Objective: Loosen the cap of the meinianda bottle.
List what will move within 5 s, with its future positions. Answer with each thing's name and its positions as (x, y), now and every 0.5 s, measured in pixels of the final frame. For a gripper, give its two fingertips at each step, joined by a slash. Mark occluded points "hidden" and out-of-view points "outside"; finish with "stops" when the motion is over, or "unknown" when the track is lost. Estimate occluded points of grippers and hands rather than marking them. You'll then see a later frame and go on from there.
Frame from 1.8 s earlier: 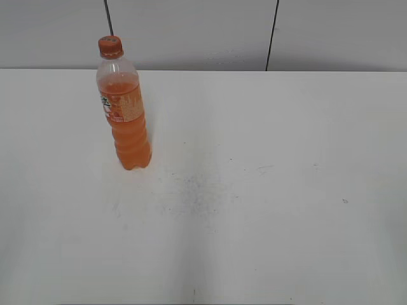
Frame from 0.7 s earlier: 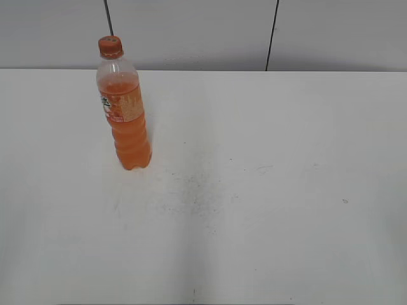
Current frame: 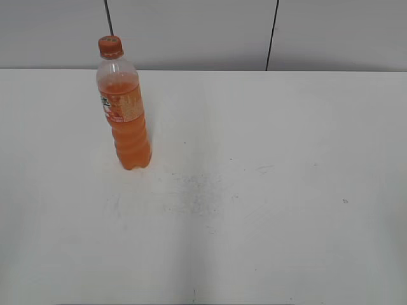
orange soda bottle: (125, 111) (125, 111) (125, 111) (125, 111) (125, 111) (125, 111) (125, 111) (125, 111) (125, 111) (144, 116) (166, 121)
orange bottle cap: (110, 46) (110, 46) (110, 46) (110, 46) (110, 46) (110, 46) (110, 46) (110, 46) (111, 45) (132, 49) (159, 55)
robot's left gripper: outside outside outside outside (40, 112)/(47, 125) (103, 125)/(106, 142) (128, 119)/(131, 137) (141, 116)/(143, 135) (141, 119)/(143, 133) (160, 125)/(162, 140) (209, 139)/(212, 156)

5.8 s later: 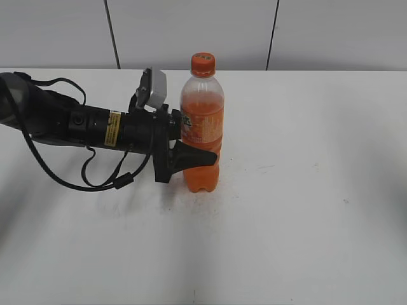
robot's right gripper: outside (344, 21)/(370, 14) (205, 41)/(231, 32) (191, 54)/(223, 48) (190, 58)/(218, 54) (193, 75)/(214, 72) (190, 59)/(212, 55) (195, 67)/(211, 63) (205, 72)/(203, 57) (206, 73)/(206, 47) (193, 51)/(226, 46)

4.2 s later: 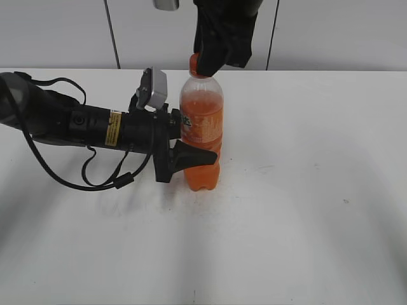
robot's right gripper: (206, 72)/(203, 56) (196, 61)/(214, 38) (189, 63)/(221, 59) (195, 67)/(212, 64) (204, 73)/(203, 58) (202, 74)/(205, 42) (194, 41)/(225, 35) (190, 66)/(213, 63) (202, 71)/(204, 57) (201, 77)/(198, 52) (191, 43)/(224, 37)

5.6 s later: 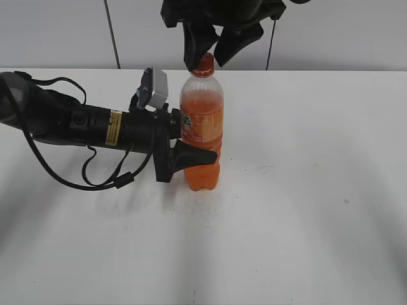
orange bottle cap: (202, 63) (201, 63) (201, 63) (202, 63) (202, 63) (200, 65) (204, 61) (256, 28) (341, 33) (358, 135) (340, 165)
robot's right gripper: (193, 66)/(216, 62) (200, 70)/(204, 57) (204, 71)/(200, 53) (190, 38)/(218, 24) (195, 67)/(217, 63) (197, 75)/(197, 60) (201, 72)/(196, 56) (210, 27)/(220, 15) (352, 24)/(369, 22) (345, 147)/(361, 146) (327, 172)/(341, 170)

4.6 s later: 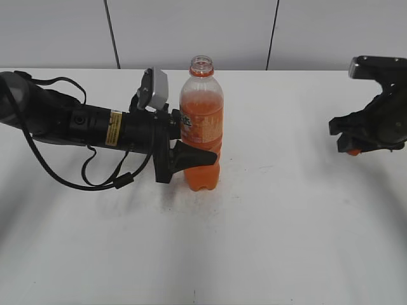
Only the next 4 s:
orange bottle cap: (353, 148) (338, 167) (335, 168) stops
robot's left gripper: (213, 140)/(216, 157) (213, 140)/(216, 157) (207, 139)/(210, 157) (142, 141)/(142, 159) (15, 52)/(43, 64) outside/(5, 60) outside outside outside
robot's right gripper: (340, 152)/(356, 151) (327, 171)/(342, 170) (320, 173)/(347, 170) (321, 172)/(348, 169) (334, 90)/(364, 82) (389, 35)/outside outside outside outside

